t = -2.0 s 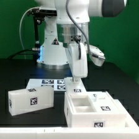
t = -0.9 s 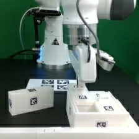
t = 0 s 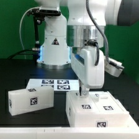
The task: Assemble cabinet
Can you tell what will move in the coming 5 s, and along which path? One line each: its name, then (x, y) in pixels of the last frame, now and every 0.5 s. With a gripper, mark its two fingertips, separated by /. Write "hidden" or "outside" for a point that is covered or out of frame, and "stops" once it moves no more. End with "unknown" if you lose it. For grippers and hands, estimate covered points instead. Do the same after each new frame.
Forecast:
gripper: (83, 95)/(84, 95) (85, 96)/(86, 97) (84, 85)/(87, 88) (84, 78)/(91, 85) (85, 79)/(102, 85) (80, 80)/(102, 85) (77, 83)/(103, 86) (73, 89)/(102, 90) (70, 89)/(99, 90) (73, 96)/(101, 98) (74, 98)/(102, 101)

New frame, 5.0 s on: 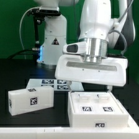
white cabinet body: (97, 112) (97, 112) (97, 112) (97, 112) (96, 109) (98, 105) (99, 101) (100, 100) (99, 99) (98, 96) (97, 97)
white cabinet door with handle: (85, 103) (84, 103) (84, 103) (84, 103) (84, 98) (86, 96) (87, 95) (88, 95) (87, 94) (86, 93) (86, 96)
white cabinet door with handle: (105, 103) (104, 103) (104, 103) (104, 103) (106, 99) (108, 97) (110, 95) (111, 95) (110, 95) (109, 94) (109, 96)
gripper: (74, 98)/(102, 101) (71, 100)/(99, 102) (74, 103)/(102, 105) (82, 104)/(93, 105) (88, 92)/(96, 92) (92, 81)/(100, 81) (90, 75)/(98, 75) (89, 78)/(97, 78) (89, 72)/(96, 72) (89, 73)/(97, 73) (91, 66)/(98, 66)

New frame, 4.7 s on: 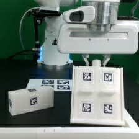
white cabinet body: (98, 96) (97, 98) (97, 100) stops
white cabinet door with handle: (86, 93) (86, 98) (86, 103) (86, 105) stops
white cabinet door with handle: (109, 94) (110, 98) (110, 102) (110, 104) stops
gripper: (91, 70)/(99, 70) (89, 67)/(96, 67) (90, 69)/(96, 69) (92, 68)/(97, 68) (83, 59)/(95, 59) (72, 59)/(103, 59) (32, 59)/(64, 58) (26, 63)/(57, 63) (17, 68)/(44, 69) (12, 72)/(25, 78) (6, 78)/(16, 86)

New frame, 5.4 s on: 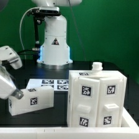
white rectangular cabinet top: (31, 100) (31, 100) (31, 100) (32, 101) (37, 97) (40, 95) (39, 94) (36, 95) (32, 96) (33, 98) (32, 102)
gripper: (12, 83)/(19, 96) (10, 83)/(17, 97) (15, 98)/(21, 114) (18, 100)/(22, 111) (22, 99)/(25, 104) (30, 86)/(33, 90) (26, 95)/(26, 96) (20, 97)/(20, 97) (18, 100)/(18, 98) (18, 101)/(18, 97) (16, 100)/(15, 93)

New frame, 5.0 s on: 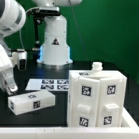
white rectangular cabinet top: (32, 102) (32, 102) (32, 102) (32, 102) (32, 102) (32, 102) (31, 101) (29, 89) (46, 56) (58, 48) (72, 41)
gripper: (16, 100)/(15, 93) (9, 95)/(13, 88) (4, 96)/(11, 90) (11, 88)/(22, 93) (23, 88)/(34, 97) (24, 95)/(36, 104) (27, 98)/(36, 105) (25, 80)/(34, 86) (48, 47)/(59, 50) (50, 46)/(62, 49) (70, 33)/(85, 36)

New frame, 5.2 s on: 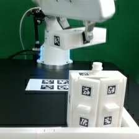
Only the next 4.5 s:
white cabinet body: (96, 100) (96, 100) (96, 100) (96, 100) (96, 100) (95, 100) (95, 100) (98, 100) (101, 100) (103, 100)
white cabinet door with handle: (85, 104) (85, 104) (85, 104) (85, 104) (85, 104) (84, 104) (84, 105) (85, 105) (89, 104) (93, 104)
white cabinet door with handle: (110, 104) (110, 104) (110, 104) (110, 104) (110, 103) (110, 103) (109, 104) (111, 104) (115, 105) (118, 105)
white rectangular cabinet top: (78, 38) (90, 51) (97, 58) (101, 58) (98, 62) (95, 65) (96, 65) (101, 65) (104, 65) (106, 66)
gripper: (70, 36)/(86, 40) (82, 47)/(101, 52) (88, 54)/(108, 59) (92, 55)/(113, 59) (87, 55)/(107, 60) (87, 61)/(106, 66) (87, 61)/(105, 67) (97, 61)/(103, 68) (102, 61)/(99, 68) (110, 62)/(104, 66)

